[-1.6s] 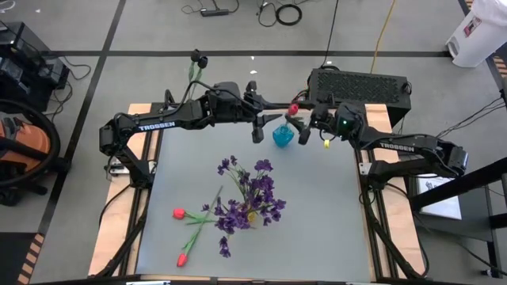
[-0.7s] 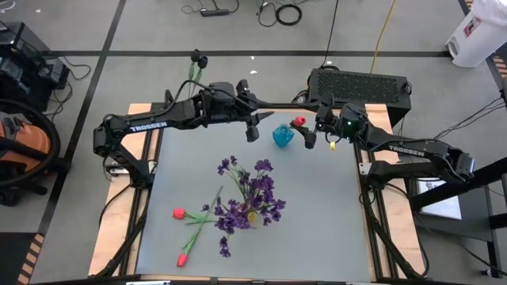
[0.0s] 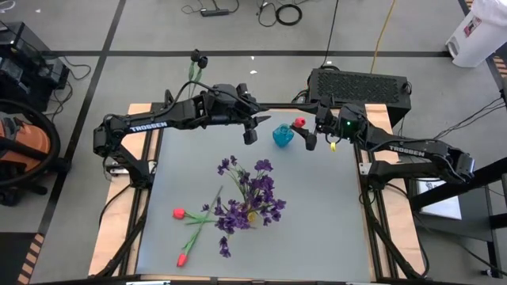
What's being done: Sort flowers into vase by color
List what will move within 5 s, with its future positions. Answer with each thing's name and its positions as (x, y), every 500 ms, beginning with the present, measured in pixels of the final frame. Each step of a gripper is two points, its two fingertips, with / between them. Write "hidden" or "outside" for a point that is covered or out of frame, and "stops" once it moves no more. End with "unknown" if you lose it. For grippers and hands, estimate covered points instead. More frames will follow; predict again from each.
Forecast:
robot's left gripper: (267, 109)/(269, 116) (263, 109)/(265, 116) (237, 116)/(238, 123) (201, 131)/(203, 137) (189, 134)/(189, 140) (176, 141)/(176, 148) (176, 166)/(175, 172) (186, 186)/(182, 192) (182, 214)/(177, 218) (188, 234)/(182, 238) (191, 238)/(185, 241)
robot's right gripper: (290, 126)/(296, 109) (293, 134)/(299, 116) (299, 147)/(302, 129) (298, 147)/(302, 129) (298, 147)/(302, 129) (305, 170)/(303, 154) (306, 181)/(301, 164) stops

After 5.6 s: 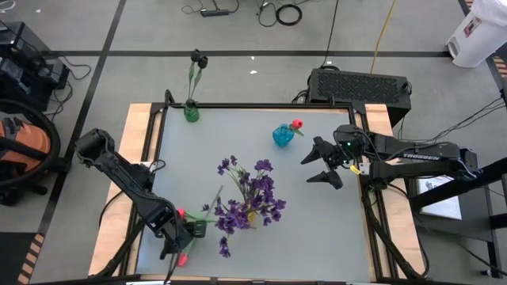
red tulip: (197, 232) (197, 232) (197, 232) (197, 232) (197, 232) (197, 232) (197, 233) (200, 230) (181, 229) (177, 190) (188, 166)
robot's left gripper: (194, 236)/(188, 236) (200, 230)/(195, 229) (200, 228)/(195, 226) (201, 230)/(196, 229) (202, 227)/(196, 226) (202, 227)/(197, 226) (198, 228)/(198, 228) (201, 228)/(201, 228) (182, 220)/(182, 220) (178, 182)/(178, 182) (184, 145)/(184, 146)

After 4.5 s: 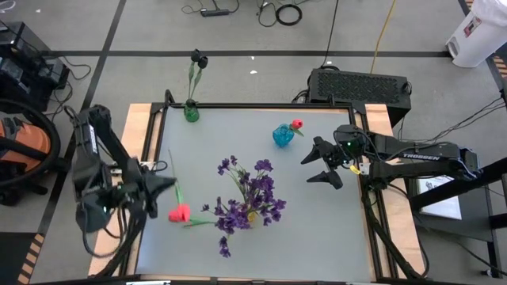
red tulip: (177, 190) (188, 166) (198, 142) (210, 121) (228, 107) (246, 93) (255, 86) (267, 82) (279, 87) (283, 92) (285, 94)
robot's left gripper: (178, 182)/(178, 182) (184, 145)/(184, 146) (195, 133)/(195, 134) (219, 112)/(220, 114) (234, 107)/(235, 108) (246, 100)/(246, 101) (252, 98)/(252, 98) (268, 90)/(268, 91) (279, 97)/(280, 98) (283, 104)/(284, 105) (284, 105)/(284, 106)

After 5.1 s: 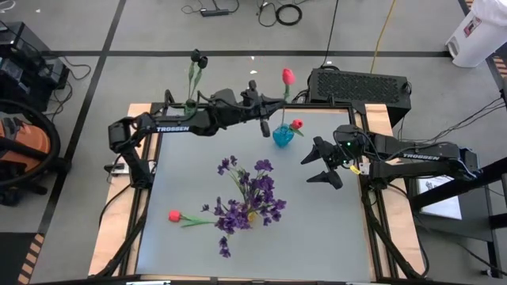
red tulip: (286, 94) (288, 96) (288, 97) (290, 100) (290, 102) (289, 107) (288, 112) (293, 114) (297, 115) stops
robot's left gripper: (285, 102)/(286, 103) (287, 102)/(287, 103) (288, 102)/(288, 103) (288, 104)/(289, 105) (288, 107)/(288, 108) (286, 106)/(289, 112) (276, 108)/(279, 117) (246, 114)/(248, 123) (204, 140)/(206, 148) (186, 158)/(188, 166) (176, 178)/(177, 188)

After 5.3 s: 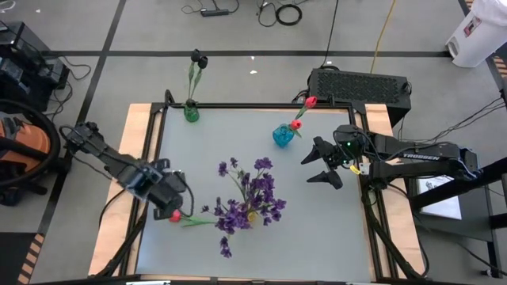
robot's left gripper: (172, 185)/(172, 195) (163, 198)/(163, 208) (171, 211)/(170, 222) (172, 205)/(172, 215) (184, 211)/(182, 221) (194, 210)/(193, 219) (198, 213)/(197, 223) (195, 215)/(195, 224) (193, 210)/(193, 219) (193, 215)/(194, 224) (196, 220)/(196, 229)

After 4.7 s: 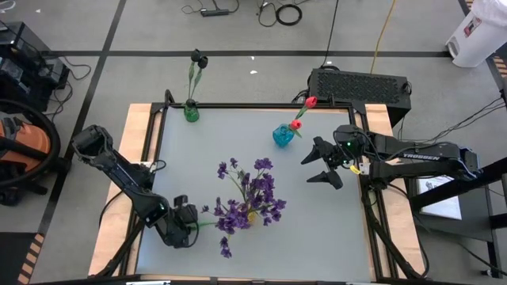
red tulip: (202, 223) (202, 223) (202, 223) (202, 222) (202, 222) (202, 225) (203, 238) (206, 250) (204, 253) (202, 241) (217, 175)
robot's left gripper: (195, 220)/(196, 229) (197, 218)/(198, 227) (194, 219)/(195, 228) (193, 217)/(193, 226) (192, 220)/(193, 224) (190, 224)/(190, 225) (189, 233)/(189, 234) (194, 243)/(193, 243) (190, 246)/(190, 246) (190, 245)/(190, 245) (211, 164)/(211, 165)

